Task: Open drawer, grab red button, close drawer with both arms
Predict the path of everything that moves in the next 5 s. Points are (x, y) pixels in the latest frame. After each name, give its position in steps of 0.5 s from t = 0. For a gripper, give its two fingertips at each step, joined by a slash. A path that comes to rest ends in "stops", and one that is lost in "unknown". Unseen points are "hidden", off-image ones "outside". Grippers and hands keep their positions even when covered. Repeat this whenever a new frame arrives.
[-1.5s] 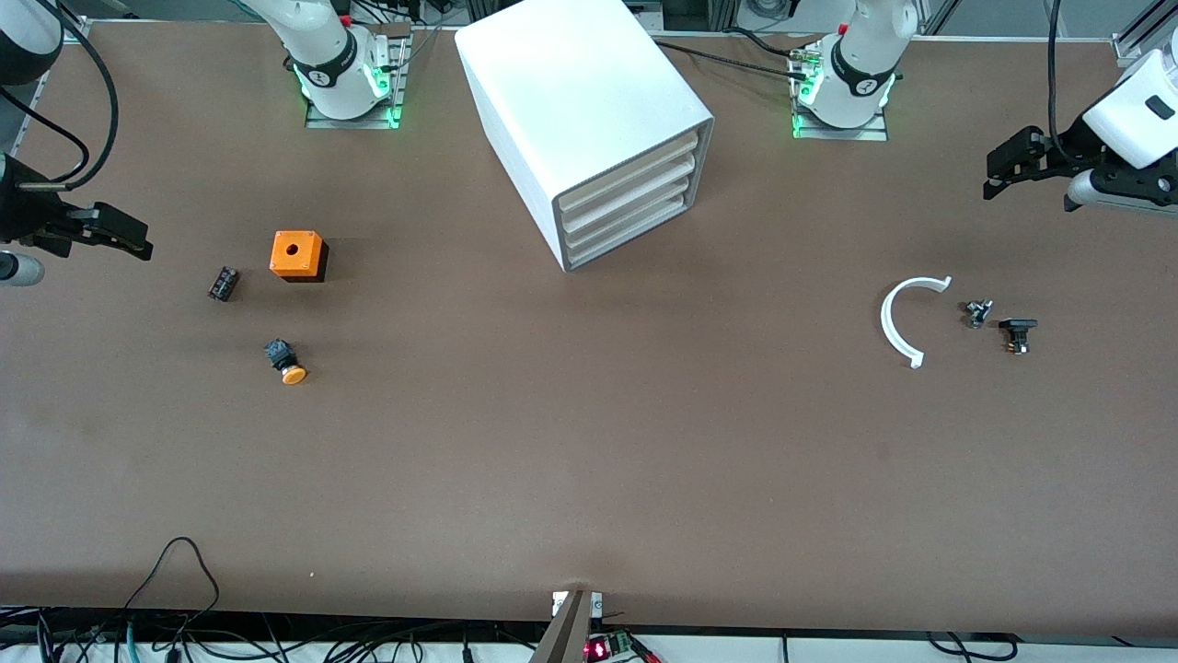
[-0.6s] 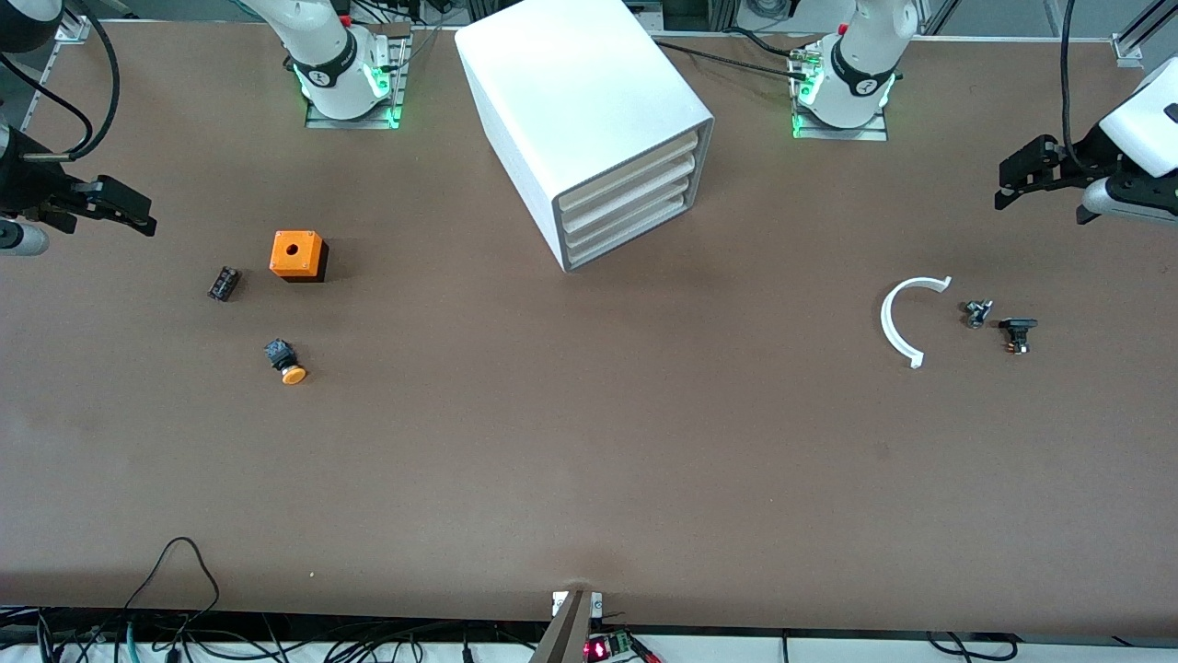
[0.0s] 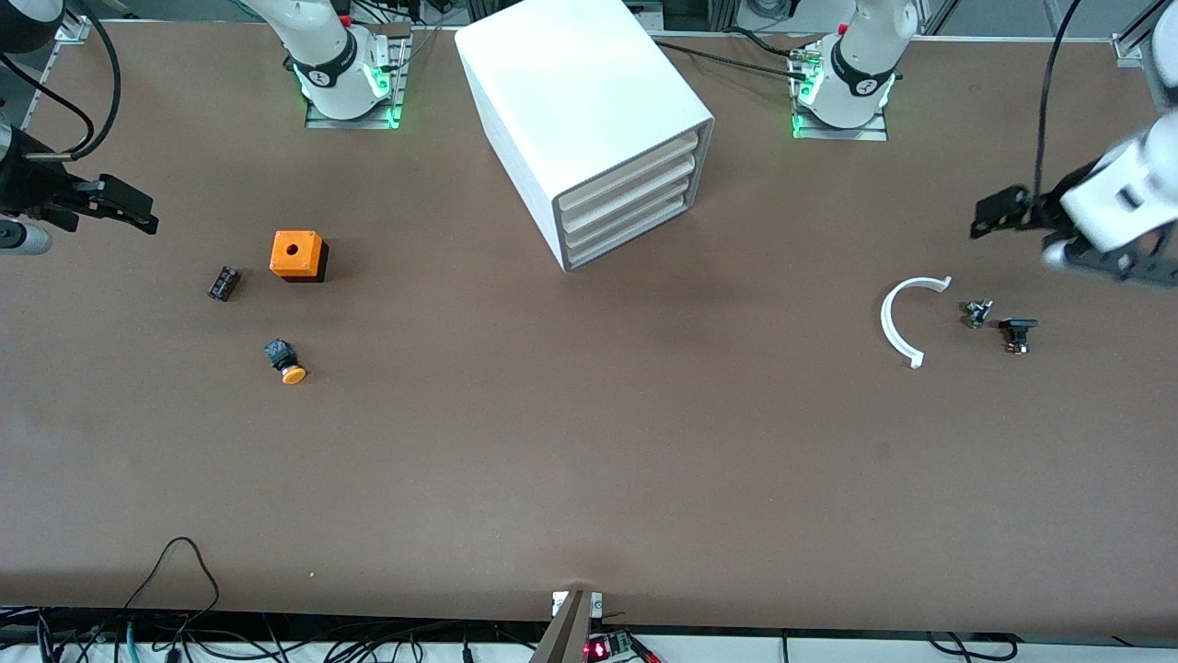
white drawer: (596, 129) (596, 129) (596, 129) (596, 129) (596, 129) (600, 135) (621, 170) (641, 204) (659, 234) stops
robot's left gripper: (971, 235)/(1036, 248) (865, 244)/(903, 264) (741, 219)/(765, 233) (681, 191)/(708, 211) (660, 171)/(682, 189) (660, 176)/(669, 183) (724, 251)/(730, 256) (804, 299)/(833, 316) (951, 233)/(1006, 257) (977, 201)/(1053, 209) (984, 206)/(1059, 212)
robot's right gripper: (79, 225)/(151, 228) (79, 225)/(152, 228) (79, 225)/(151, 228) (78, 225)/(151, 228) (78, 225)/(151, 228) (78, 225)/(151, 228) (76, 228)/(149, 231) (84, 234)/(157, 235) (220, 269)/(288, 256) (399, 302)/(457, 273) (575, 269)/(611, 222)

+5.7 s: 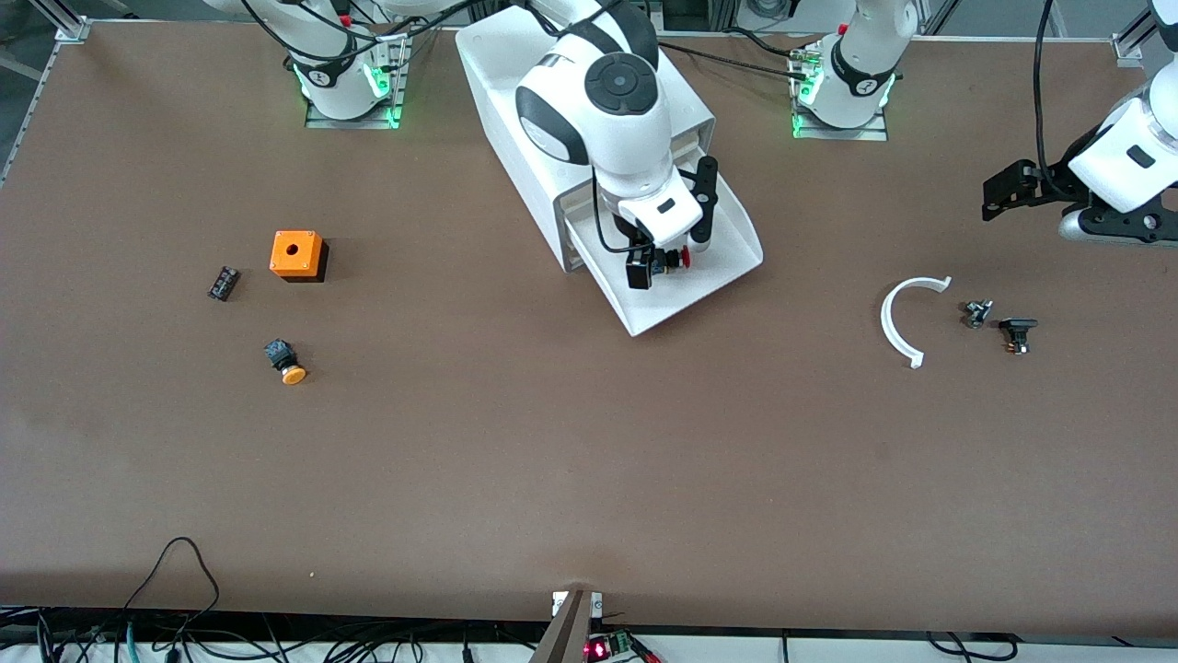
white drawer: (659, 234) (659, 234) (659, 234) (659, 234) (659, 234) (659, 234) (659, 234) (659, 234) (659, 234) (622, 174) (601, 139)
red button with black body: (665, 260) (665, 260) (665, 260) (665, 260) (665, 260) (670, 257) (606, 298) (495, 370) (360, 352) (352, 345) (351, 346)
robot's left gripper: (987, 214)/(1061, 220) (989, 214)/(1063, 220) (990, 215)/(1065, 221) (991, 216)/(1065, 222) (993, 223)/(1065, 227) (983, 234)/(1053, 239) (939, 253)/(1005, 256) (795, 320)/(848, 313) (726, 303)/(771, 289) (672, 246)/(717, 232) (649, 207)/(695, 197)
robot's right gripper: (643, 285)/(651, 234) (650, 277)/(651, 229) (645, 277)/(643, 229) (646, 279)/(643, 232) (650, 282)/(646, 245) (654, 272)/(651, 252) (643, 279)/(648, 257) (475, 362)/(498, 346) (341, 360)/(365, 354) (338, 341)/(359, 338) (342, 336)/(362, 333)

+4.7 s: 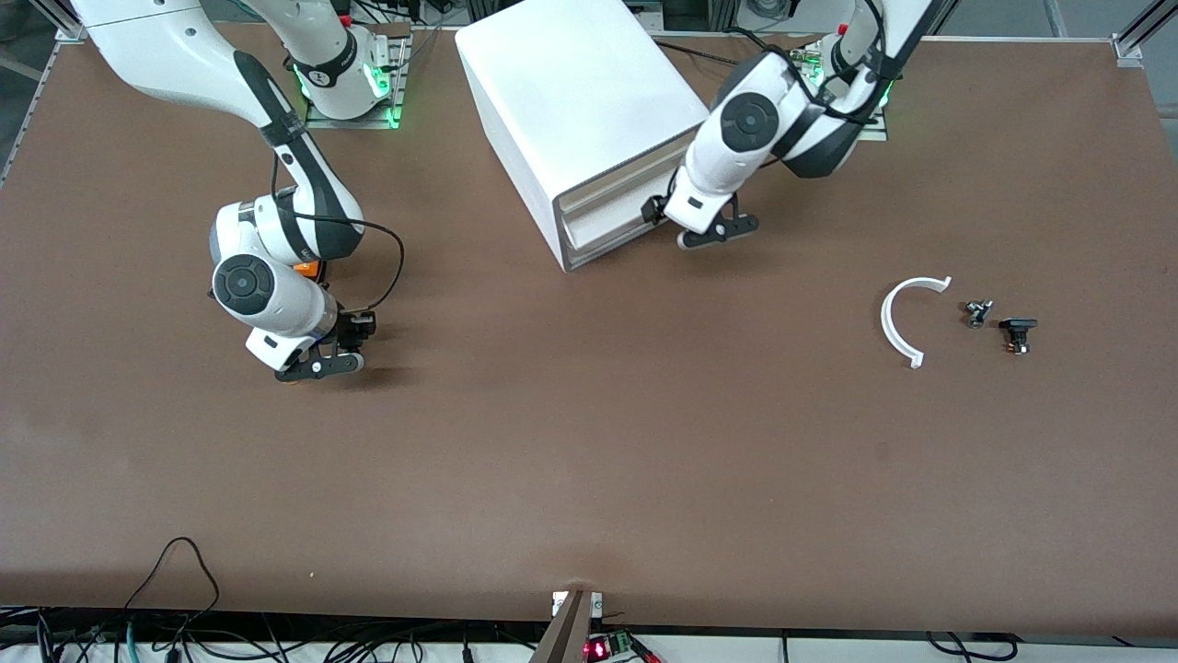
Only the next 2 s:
robot's left gripper: (655, 220)/(701, 208) (649, 207)/(695, 197) (682, 241)/(729, 227) (844, 267)/(903, 265) (998, 181)/(1076, 187)
robot's right gripper: (340, 338)/(361, 335) (340, 336)/(361, 333) (316, 348)/(358, 343) (271, 342)/(328, 340) (207, 297)/(273, 304)

